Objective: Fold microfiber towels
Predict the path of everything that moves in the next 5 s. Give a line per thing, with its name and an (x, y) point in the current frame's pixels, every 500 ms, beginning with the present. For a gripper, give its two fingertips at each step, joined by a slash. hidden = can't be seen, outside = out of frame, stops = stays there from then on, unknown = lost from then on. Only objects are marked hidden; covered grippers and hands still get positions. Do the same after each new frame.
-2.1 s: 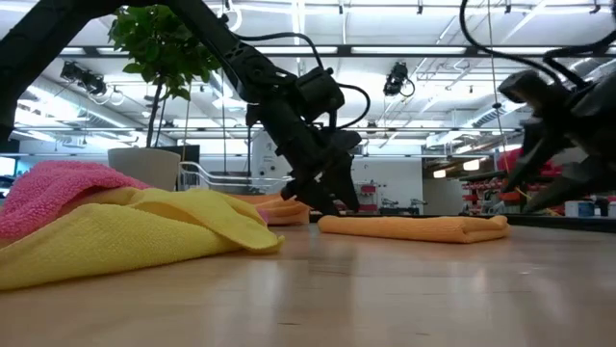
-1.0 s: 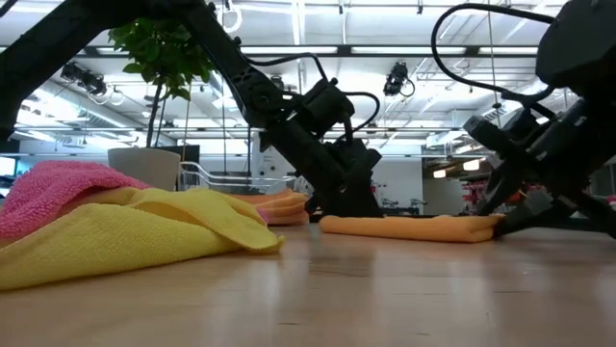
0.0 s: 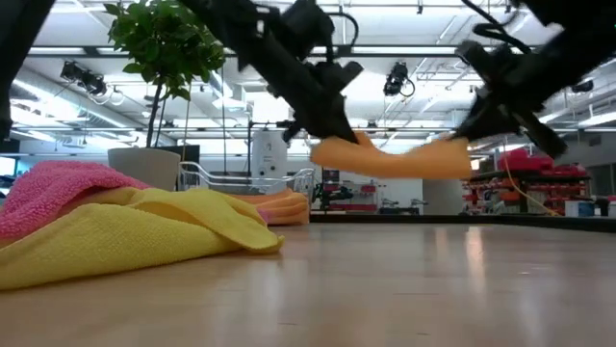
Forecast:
orange folded towel: (393, 160) (335, 162) (277, 165) (254, 176) (255, 188) stops
robot's left gripper: (356, 145)/(357, 144) (295, 124)/(296, 124) (236, 145)/(237, 146) (224, 162)/(225, 162) (216, 169)/(225, 173) (220, 163)/(231, 168) (263, 192)/(263, 192) (279, 191)/(280, 191) (282, 166)/(285, 165) (229, 149)/(233, 146) (157, 124)/(159, 112)
robot's right gripper: (451, 146)/(451, 146) (355, 125)/(356, 125) (287, 151)/(287, 151) (281, 169)/(281, 169) (283, 173)/(290, 177) (303, 129)/(315, 137) (354, 119)/(361, 126) (410, 129)/(417, 136) (411, 123)/(418, 129) (399, 102)/(401, 111) (400, 103)/(398, 115)

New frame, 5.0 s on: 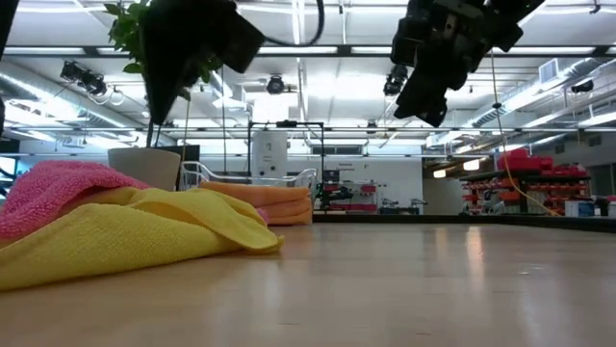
pink towel: (82, 200) (81, 201) (103, 193) (218, 133) (295, 163) (362, 215) (372, 226) (371, 226) (371, 226) (381, 223) (395, 203)
robot's left gripper: (157, 124)/(159, 112) (107, 162)/(90, 180) (74, 171)/(63, 185) (209, 47)/(210, 47) outside (299, 190)/(316, 176) (269, 112)/(289, 79) (361, 86)/(384, 54) (353, 90)/(374, 60) (361, 79)/(381, 48) (443, 62)/(469, 37)
robot's right gripper: (400, 103)/(398, 115) (415, 77)/(419, 94) (450, 43)/(452, 64) (509, 20)/(503, 43) outside/(508, 16) (572, 73)/(565, 88) (579, 145)/(576, 153) (527, 221)/(534, 226) (514, 239)/(520, 243) (499, 174)/(500, 174) (440, 87)/(440, 87)

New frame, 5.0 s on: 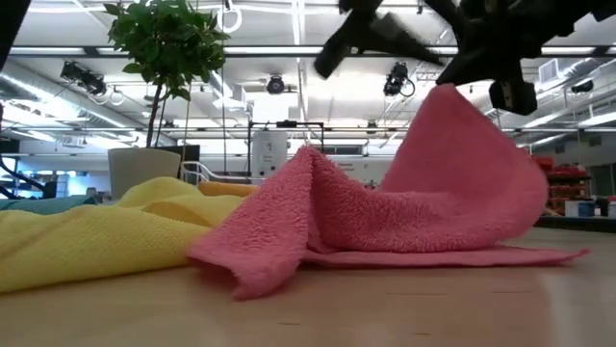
pink towel: (395, 203) (393, 206) (402, 198) (434, 179) (435, 180) (421, 181) (400, 188) (399, 191) (395, 194) (384, 195) (378, 197)
robot's left gripper: (443, 62)/(469, 37) (442, 117)/(464, 97) outside outside (481, 20)/outside (463, 48)/(480, 21) (395, 105)/(413, 88) outside (456, 16)/(444, 28) (432, 66)/(412, 84) (415, 90)/(403, 101)
robot's right gripper: (440, 87)/(440, 87) (434, 100)/(434, 100) (477, 56)/(477, 56) outside (474, 21)/(474, 21) (440, 33)/(440, 33) (429, 43)/(429, 43) (433, 53)/(433, 54) (418, 63)/(418, 63) (398, 61)/(398, 61) (395, 64)/(395, 64)

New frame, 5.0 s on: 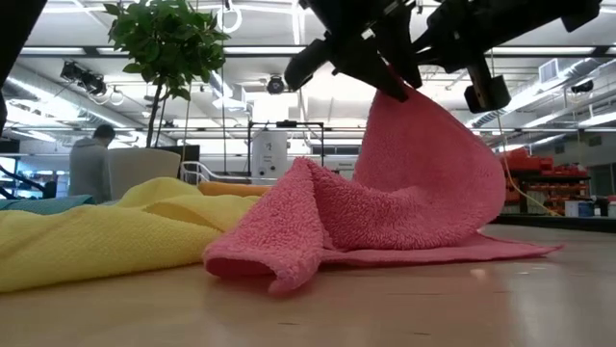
pink towel: (378, 197) (374, 193) (355, 181) (336, 170) (333, 172) (351, 162) (431, 125) (406, 125) (508, 193) (524, 205) (523, 201)
yellow towel: (135, 234) (135, 234) (135, 234) (135, 234) (135, 234) (142, 235) (174, 238) stops
robot's left gripper: (415, 90)/(403, 101) (414, 88)/(414, 88) (393, 32)/(393, 32) outside (330, 4)/(330, 4) (312, 3)/(312, 3) (280, 10)/(280, 10) (299, 35)/(299, 34) (295, 99)/(306, 80) (386, 191)/(388, 211) (390, 216)/(376, 230)
robot's right gripper: (395, 64)/(395, 64) (400, 54)/(400, 54) (403, 43)/(407, 61) (484, 109)/(467, 130) (455, 230)/(450, 233) (455, 212)/(455, 212) (511, 63)/(511, 64) (495, 24)/(495, 24) (594, 106)/(594, 106) (611, 128)/(611, 128) (606, 121)/(605, 122)

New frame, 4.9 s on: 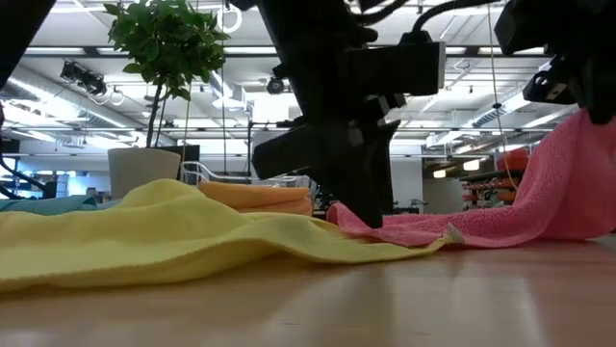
pink towel: (523, 201) (523, 201) (520, 200) (512, 198) (456, 164) (407, 130) (435, 162) (472, 200) (477, 207) (479, 214) (483, 222)
robot's left gripper: (389, 208)/(378, 224) (391, 230)/(369, 247) (396, 224)/(379, 238) (419, 211)/(412, 219) (388, 96)/(388, 96) (340, 46)/(340, 46) (344, 131)/(344, 131) (326, 157)/(326, 157) (349, 171)/(350, 171) (345, 182)/(346, 182) (344, 206)/(348, 206)
robot's right gripper: (605, 121)/(605, 122) (604, 122)/(603, 122) (594, 118)/(594, 119) (591, 119)/(591, 119) (531, 77)/(531, 77) (476, 62)/(476, 62) (599, 135)/(599, 135) outside (612, 191)/(612, 191) (593, 192)/(593, 192) (596, 197)/(596, 197)

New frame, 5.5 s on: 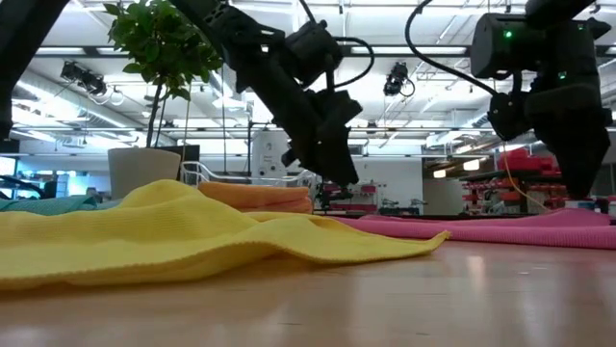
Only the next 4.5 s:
pink towel: (486, 229) (486, 230) (475, 233) (472, 233) (462, 233) (435, 230) (433, 230) (432, 230) (418, 228) (415, 227)
robot's left gripper: (348, 186)/(357, 182) (349, 233)/(351, 233) (335, 226)/(338, 225) (391, 189)/(391, 188) (387, 235)/(387, 235) (354, 224)/(356, 223) (359, 215)/(361, 214) (350, 238)/(352, 238) (334, 230)/(337, 230) (336, 211)/(336, 211)
robot's right gripper: (583, 193)/(587, 197) (572, 207)/(572, 207) (585, 210)/(585, 210) (454, 184)/(454, 184) (419, 237)/(419, 237) (432, 202)/(432, 202) (414, 217)/(414, 217) (422, 237)/(422, 237) (431, 217)/(431, 217) (417, 199)/(417, 199)

